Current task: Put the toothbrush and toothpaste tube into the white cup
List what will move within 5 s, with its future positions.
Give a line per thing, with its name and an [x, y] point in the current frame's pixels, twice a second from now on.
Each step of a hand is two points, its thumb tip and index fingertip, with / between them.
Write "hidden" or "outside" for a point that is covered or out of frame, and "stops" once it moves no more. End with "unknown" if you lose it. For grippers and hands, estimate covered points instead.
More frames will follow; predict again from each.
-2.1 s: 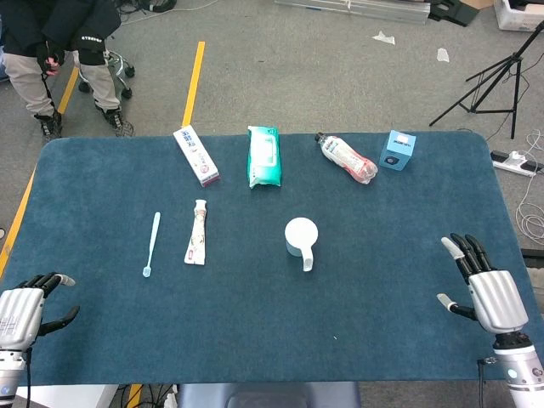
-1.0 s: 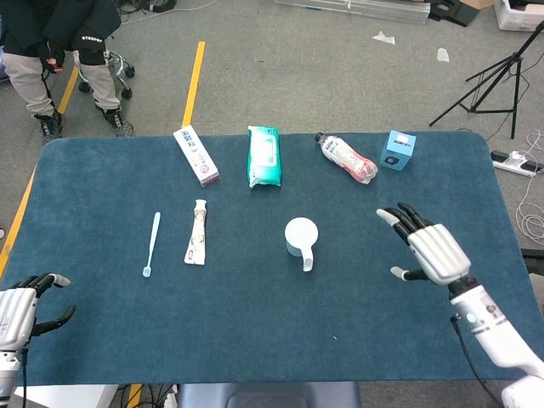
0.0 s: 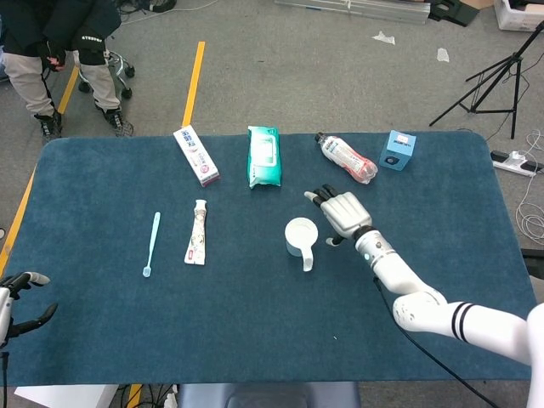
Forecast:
white cup with handle: [301, 239] [301, 239] [301, 239] [299, 239] [297, 237] [271, 241] [246, 240] [231, 243] stops
left robot hand: [56, 304]/[48, 281] [56, 305]/[48, 282] [56, 305]/[48, 282] [56, 305]/[48, 282] [56, 305]/[48, 281] [47, 305]/[39, 282] [33, 307]/[23, 283] [30, 307]/[20, 284] [31, 308]/[21, 284] [31, 307]/[21, 284] [36, 309]/[27, 285]
right robot hand: [327, 241]/[305, 194] [316, 249]/[293, 203] [312, 253]/[287, 208] [309, 253]/[285, 212] [306, 250]/[286, 217] [281, 253]/[260, 220] [256, 252]/[235, 219] [242, 255]/[222, 224] [239, 257]/[218, 223] [237, 258]/[211, 217] [239, 258]/[211, 212]

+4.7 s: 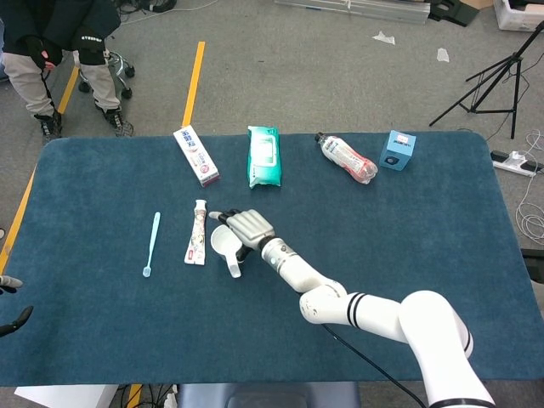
left robot hand: [32, 308]/[22, 284] [38, 309]/[30, 286] [54, 313]/[47, 289] [74, 306]/[69, 277] [103, 307]/[103, 274] [121, 296]/[137, 268] [138, 288]/[162, 265] [147, 287]/[170, 266] [149, 286]/[169, 268] [145, 286]/[163, 270] [139, 285]/[153, 270]
right robot hand: [238, 258]/[210, 214] [239, 258]/[212, 210] [275, 242]/[247, 190] [351, 261]/[326, 205] [416, 286]/[400, 228] [427, 297]/[419, 239] [433, 304]/[430, 245] [432, 304]/[429, 244] [430, 304]/[426, 244] stops

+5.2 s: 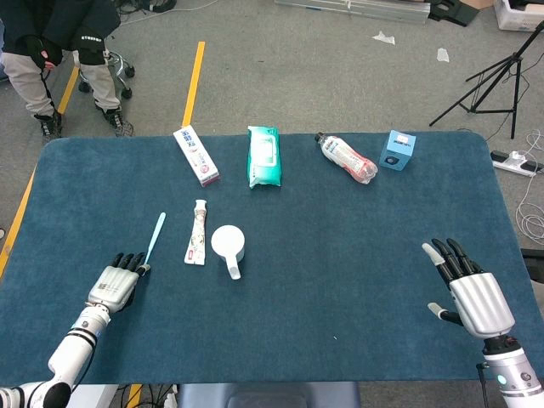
light blue toothbrush: [153, 243] [152, 243] [149, 244] [140, 244] [133, 244] stops
left robot hand: [135, 284]/[149, 269] [127, 282]/[140, 265] [119, 277]/[131, 261] [111, 269]/[120, 256] [108, 263]/[115, 258] [142, 251]/[137, 226] [158, 253]/[151, 229] [160, 254]/[153, 232] [160, 253]/[155, 234] [157, 249]/[154, 235] [156, 251]/[153, 237]

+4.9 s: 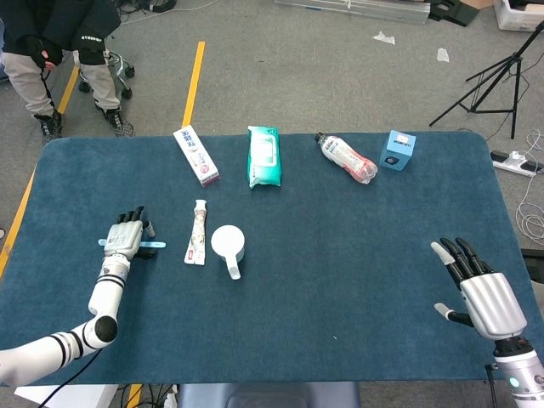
light blue toothbrush: [133, 244] [132, 245] [132, 245] [131, 245] [130, 249] [128, 250] [123, 246] [119, 240] [133, 223] [157, 211] [191, 210]
left robot hand: [156, 251]/[153, 236] [156, 251]/[151, 241] [154, 251]/[150, 241] [152, 250]/[148, 242] [151, 250]/[147, 244] [148, 249]/[144, 243] [142, 244]/[137, 237] [138, 235]/[132, 226] [148, 219]/[141, 209] [168, 207]/[161, 197] [200, 204]/[192, 194]

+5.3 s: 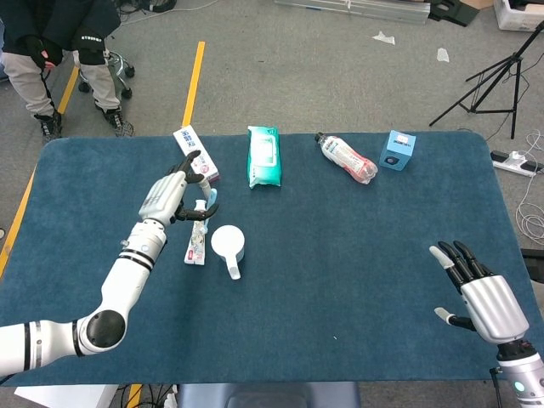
light blue toothbrush: [209, 211] [228, 215] [234, 222] [237, 234] [239, 240] stops
left robot hand: [217, 206]/[209, 196] [236, 209]/[228, 200] [243, 216]/[235, 207] [245, 225]/[241, 201] [225, 232]/[222, 185] [183, 250]/[182, 201] [151, 266]/[160, 227] [161, 263]/[180, 234] [179, 269]/[201, 245] [191, 274]/[213, 252] [194, 274]/[215, 251]

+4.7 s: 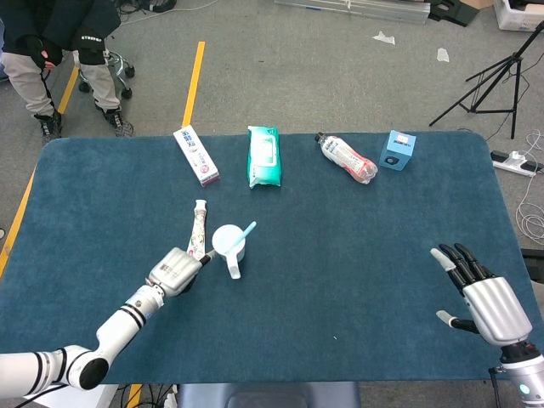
left robot hand: [194, 275]/[215, 252] [194, 273]/[215, 250] [189, 272]/[210, 250] [178, 271]/[198, 247] [167, 268]/[185, 244] [157, 261]/[172, 236] [153, 255]/[158, 214] [169, 251]/[163, 210] [184, 250]/[177, 214] [190, 248]/[183, 218] [195, 249]/[187, 222]

